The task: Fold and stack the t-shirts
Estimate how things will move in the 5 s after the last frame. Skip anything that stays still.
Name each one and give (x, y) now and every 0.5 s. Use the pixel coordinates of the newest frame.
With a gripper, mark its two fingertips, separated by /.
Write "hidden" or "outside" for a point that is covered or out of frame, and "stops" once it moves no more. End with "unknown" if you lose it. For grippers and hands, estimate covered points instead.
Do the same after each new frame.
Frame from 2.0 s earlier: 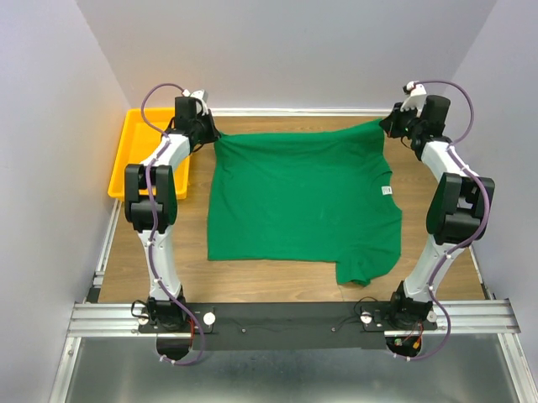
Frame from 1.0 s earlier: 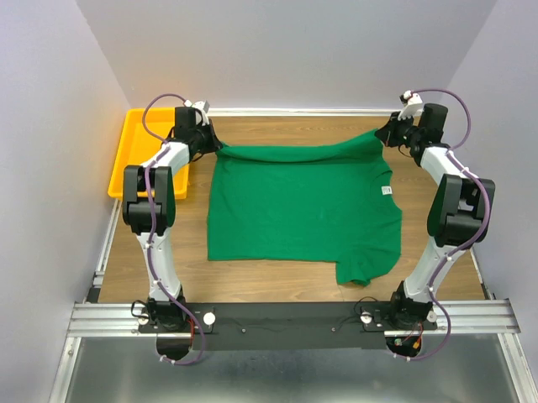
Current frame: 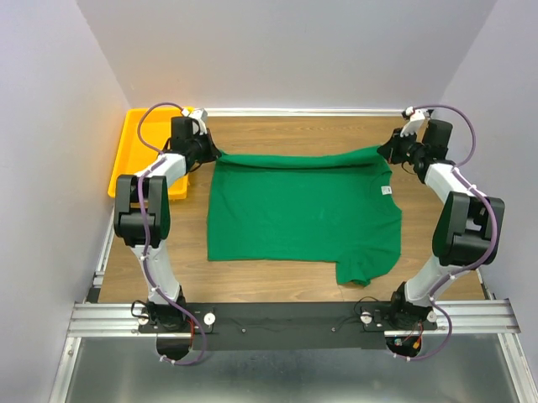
robot's left gripper: (220, 153)/(220, 153) (219, 156)/(219, 156) (215, 164)/(221, 163) (207, 163)/(217, 162) (207, 163)/(217, 162) (207, 164)/(217, 163) (204, 161)/(215, 159) (191, 149)/(205, 148) (189, 159)/(203, 157) (191, 161)/(205, 159) (193, 162)/(206, 160)
robot's right gripper: (378, 150)/(378, 150) (377, 160)/(377, 160) (376, 166)/(376, 166) (377, 170)/(377, 170) (377, 180)/(377, 180) (376, 186)/(376, 186) (372, 193)/(384, 181) (349, 184)/(359, 182) (353, 188)/(354, 187) (351, 199)/(351, 199) (353, 211)/(360, 200)

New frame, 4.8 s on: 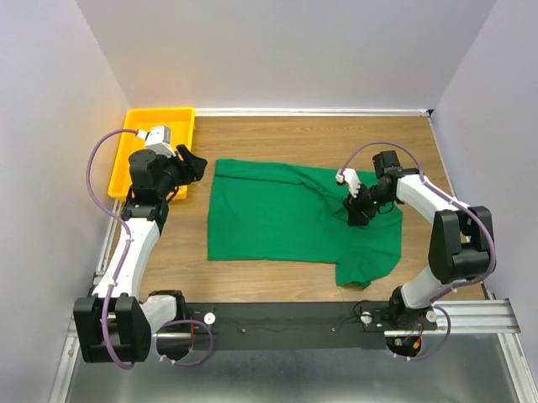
robot's left gripper: (192, 162)/(205, 160) (194, 164)/(208, 162) (197, 167)/(210, 165) (198, 167)/(211, 165) (206, 176)/(217, 173) (220, 168)/(231, 165) (218, 169)/(227, 168) (222, 171)/(222, 171) (218, 177)/(218, 177) (215, 186)/(215, 186) (205, 183)/(215, 182)
robot's right gripper: (348, 224)/(352, 213) (342, 200)/(350, 193) (337, 201)/(338, 200) (335, 207)/(335, 207) (340, 211)/(340, 211) (337, 219)/(340, 211) (335, 209)/(339, 201) stops

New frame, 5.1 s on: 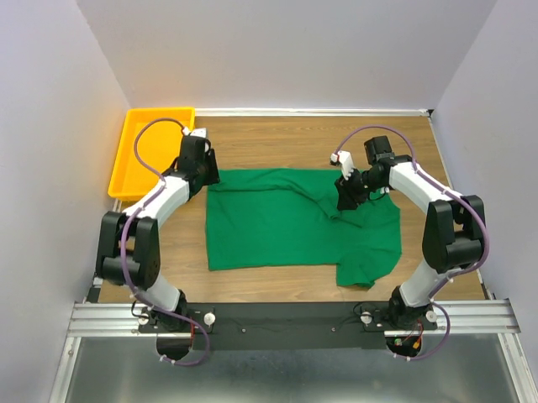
robot's left gripper: (206, 177)/(216, 176) (214, 179)/(223, 178) (217, 184)/(217, 184) (214, 188)/(214, 188) (205, 191)/(217, 189) (205, 178)/(216, 176) (206, 178)/(215, 175) (208, 176)/(216, 175) (209, 179)/(217, 177) (210, 179)/(218, 177) (211, 173)/(219, 171)
robot's right gripper: (338, 208)/(342, 201) (337, 208)/(342, 201) (337, 208)/(342, 201) (337, 208)/(342, 201) (356, 182)/(363, 178) (372, 169)/(380, 171) (384, 166)/(393, 168) (379, 171)/(386, 175) (375, 176)/(382, 180) (379, 172)/(380, 173) (385, 158)/(385, 158)

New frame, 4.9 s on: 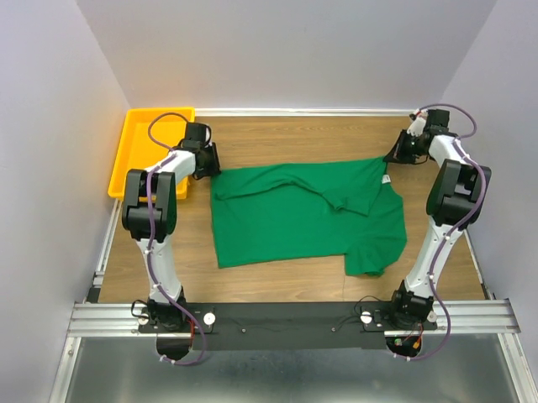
green t-shirt: (309, 214) (313, 211) (314, 210) (315, 210) (315, 208) (315, 208) (315, 206) (315, 200) stops
robot's left gripper: (211, 174)/(219, 172) (211, 163)/(220, 161) (214, 173)/(220, 171) (218, 170)/(218, 170) (217, 166)/(219, 166) (218, 171)/(221, 170) (218, 167)/(218, 167) (218, 161)/(218, 161) (206, 140)/(215, 138) (223, 183)/(232, 180) (227, 182)/(236, 178)
robot's right gripper: (384, 160)/(384, 160) (386, 156)/(386, 156) (386, 156)/(386, 156) (386, 156)/(386, 156) (387, 156)/(387, 156) (387, 156)/(387, 156) (390, 154)/(390, 154) (390, 150)/(392, 150) (387, 159)/(397, 160) (379, 170)/(388, 172) (379, 170)/(388, 172)

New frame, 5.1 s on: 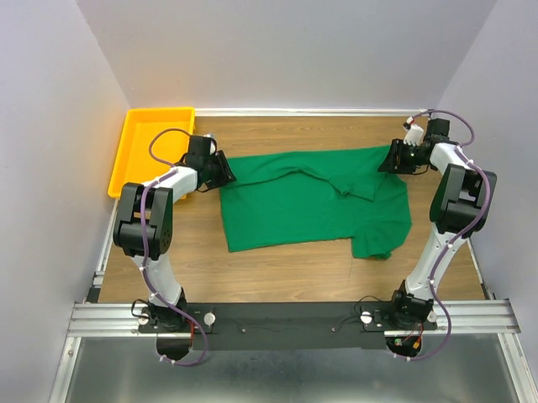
robot's right gripper: (379, 170)/(387, 172) (378, 170)/(387, 171) (378, 169)/(387, 170) (379, 169)/(387, 171) (379, 173)/(386, 175) (384, 174)/(384, 174) (392, 172)/(392, 172) (393, 167)/(393, 167) (398, 162)/(399, 162) (388, 169)/(391, 169) (395, 158)/(395, 158)

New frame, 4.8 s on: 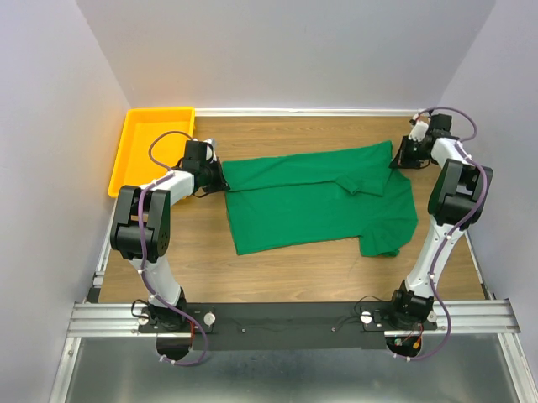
robot's left gripper: (229, 187)/(229, 187) (229, 186)/(229, 186) (211, 169)/(226, 166) (203, 176)/(219, 173) (205, 183)/(220, 180) (206, 183)/(221, 180) (206, 182)/(221, 179) (207, 184)/(222, 181) (207, 186)/(222, 183) stops
robot's right gripper: (390, 166)/(390, 166) (396, 157)/(396, 157) (396, 155)/(407, 154) (347, 189)/(354, 182) (348, 190)/(356, 181) (358, 185)/(360, 183) (351, 180)/(351, 180) (334, 190)/(335, 189) (365, 180)/(374, 176) (368, 183)/(376, 180) (373, 185)/(373, 185)

